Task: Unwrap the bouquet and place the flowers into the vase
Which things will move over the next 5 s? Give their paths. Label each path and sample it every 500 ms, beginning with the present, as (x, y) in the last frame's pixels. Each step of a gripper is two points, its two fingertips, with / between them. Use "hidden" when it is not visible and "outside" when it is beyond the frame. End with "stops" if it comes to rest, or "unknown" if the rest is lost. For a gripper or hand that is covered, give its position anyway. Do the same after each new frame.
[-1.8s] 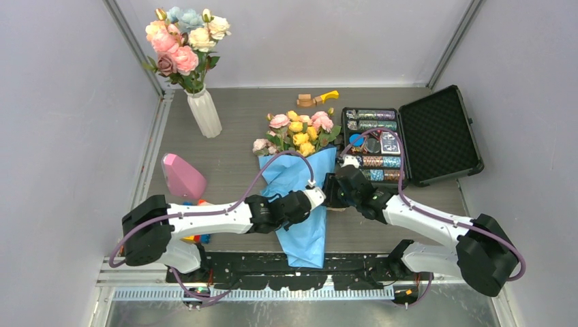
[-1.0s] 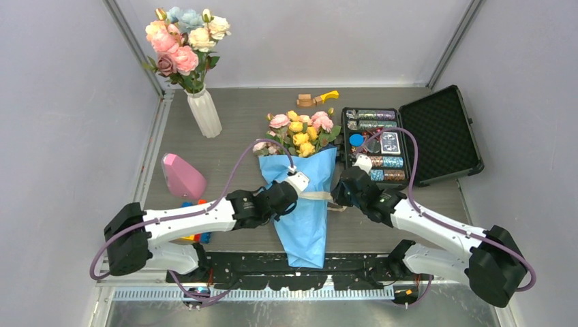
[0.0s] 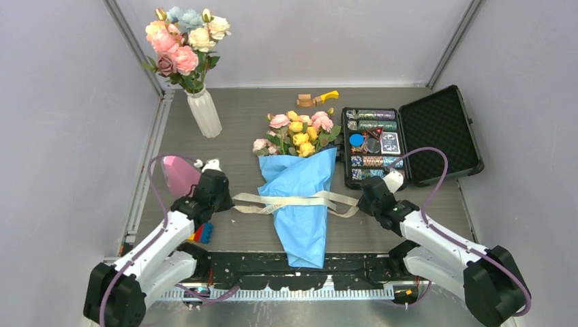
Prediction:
cream ribbon: (294, 202) (294, 203) (294, 203) (295, 204) (295, 204) (295, 204) (293, 202) (286, 199) (281, 200) (285, 201) (292, 201)
robot's left gripper: (230, 199)/(230, 199) (216, 202)/(230, 197) (243, 191)/(261, 194) (296, 199)/(310, 215) (296, 196)/(307, 211) (297, 194)/(304, 203) (296, 190)/(296, 191) (247, 166)/(248, 167) (212, 179)/(212, 179) (212, 182)/(212, 182) (201, 184)/(220, 174)
robot's right gripper: (361, 201)/(361, 201) (359, 196)/(367, 202) (348, 187)/(364, 194) (322, 197)/(338, 200) (317, 194)/(329, 196) (322, 192)/(332, 193) (321, 189)/(335, 190) (302, 192)/(316, 184) (285, 197)/(298, 185) (293, 196)/(294, 195) (318, 163)/(318, 163)

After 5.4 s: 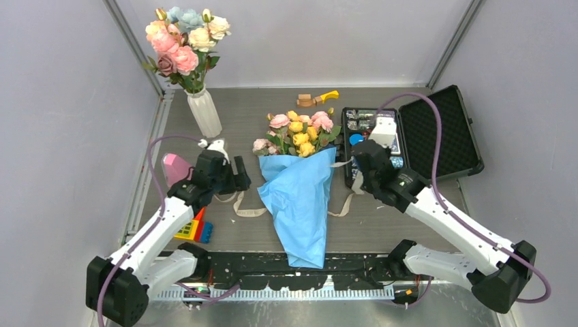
blue wrapping paper: (299, 201) (299, 201) (297, 197) (293, 188) (289, 179) (286, 173) (288, 174) (292, 174) (294, 174) stops
yellow and pink flower bunch: (297, 145) (297, 145) (296, 142) (292, 135) (289, 128) (286, 124) stops
cream ribbon: (296, 201) (300, 201) (303, 199) (305, 195) (307, 191) stops
robot's left gripper: (228, 184)/(249, 180) (259, 191)/(278, 189) (264, 194)/(283, 191) (274, 198)/(278, 197) (269, 182)/(270, 182) (256, 172)/(265, 169) (264, 165)/(265, 165) (281, 153)/(282, 153) (286, 154)/(286, 154) (286, 153)/(288, 153) (261, 158)/(280, 156)
robot's right gripper: (372, 152)/(372, 152) (385, 163)/(412, 173) (321, 201)/(341, 202) (315, 210)/(317, 210) (308, 192)/(309, 192) (302, 177)/(305, 177) (305, 167)/(316, 166) (284, 177)/(304, 169) (280, 177)/(300, 168) (291, 171)/(294, 170) (323, 167)/(323, 167)

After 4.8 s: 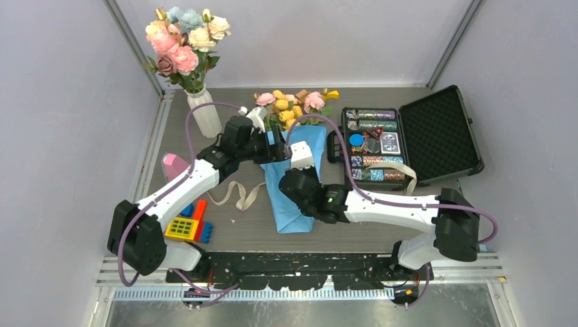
blue wrapping paper: (294, 174) (299, 176) (304, 177) (309, 178) (312, 178) stops
robot's left gripper: (277, 156)/(294, 153) (256, 176)/(272, 171) (258, 177)/(273, 172) (259, 173)/(274, 167) (266, 172)/(274, 168) (269, 171)/(269, 171) (268, 171)/(268, 171) (252, 169)/(267, 165) (275, 176)/(295, 183) (295, 191)/(316, 206) (302, 195)/(310, 203)
robot's right gripper: (302, 168)/(302, 168) (340, 171)/(340, 171) (356, 183)/(362, 185) (349, 170)/(371, 174) (314, 183)/(326, 184) (332, 191)/(343, 195) (355, 191)/(368, 198) (355, 183)/(374, 193) (359, 168)/(384, 177) (372, 168)/(397, 180) (371, 173)/(395, 185)

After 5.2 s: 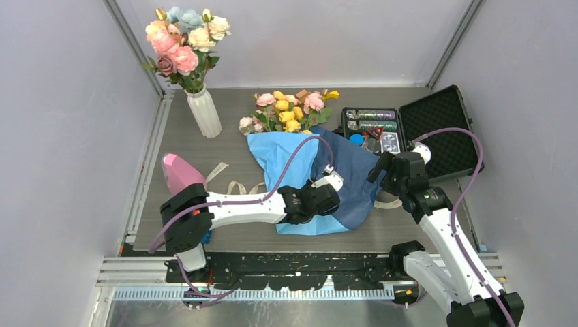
blue wrapping paper: (316, 179) (316, 179) (317, 180) (317, 180) (317, 180) (317, 180) (317, 180) (317, 180) (316, 182) (310, 184) (305, 184)
robot's left gripper: (302, 196)/(307, 200) (300, 195)/(301, 195) (293, 194)/(293, 194) (267, 199)/(268, 199) (243, 200)/(266, 203) (277, 165)/(304, 170) (283, 145)/(307, 156) (292, 151)/(294, 152) (267, 160)/(267, 160) (236, 180)/(237, 180) (224, 195)/(224, 195)
robot's right gripper: (371, 173)/(394, 185) (372, 177)/(396, 188) (375, 181)/(385, 186) (382, 184)/(382, 184) (383, 183)/(383, 183) (382, 182)/(382, 182) (381, 183)/(381, 183) (381, 182)/(381, 182) (386, 181)/(386, 181) stops

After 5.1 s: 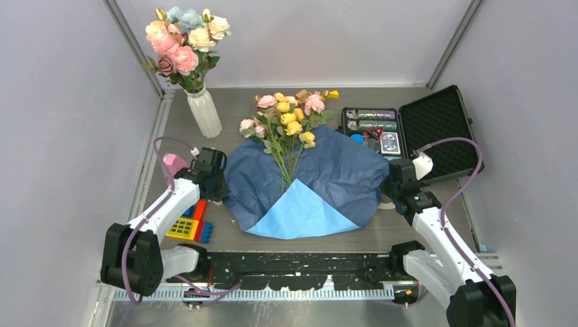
robot's left gripper: (223, 196)/(224, 196) (218, 191)/(232, 186) (201, 172)/(225, 166) (241, 182)/(260, 181) (247, 198)/(263, 196) (235, 207)/(248, 201) (228, 206)/(243, 200) (232, 186)/(250, 180) (262, 165)/(281, 163) (269, 166)/(288, 166) (271, 169)/(289, 168)
robot's right gripper: (386, 183)/(386, 183) (381, 178)/(395, 188) (377, 166)/(397, 177) (337, 175)/(352, 180) (315, 184)/(328, 186) (324, 183)/(338, 185) (330, 174)/(344, 178) (342, 174)/(360, 179) (360, 183)/(384, 192) (370, 195)/(392, 210) (368, 200)/(371, 203)

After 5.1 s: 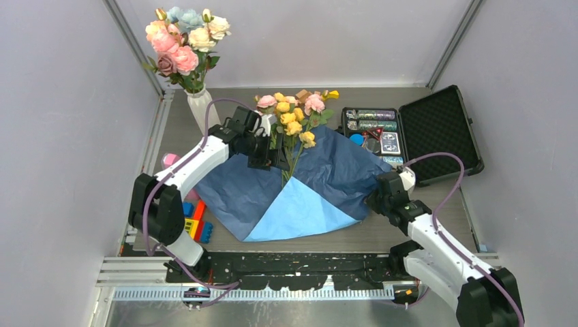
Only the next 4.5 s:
robot's left gripper: (271, 169)/(289, 168) (270, 170)/(289, 169) (270, 172)/(289, 171) (272, 176)/(291, 175) (279, 186)/(296, 183) (284, 186)/(300, 182) (293, 188)/(303, 186) (302, 196)/(306, 195) (309, 217)/(316, 219) (318, 240)/(326, 250)
robot's right gripper: (366, 199)/(366, 199) (356, 188)/(356, 188) (356, 184)/(356, 184) (356, 167)/(356, 167) (361, 162)/(362, 162) (364, 156)/(371, 160) (368, 158)/(376, 162) (369, 160)/(377, 164) (354, 160)/(363, 164) (357, 154)/(370, 160)

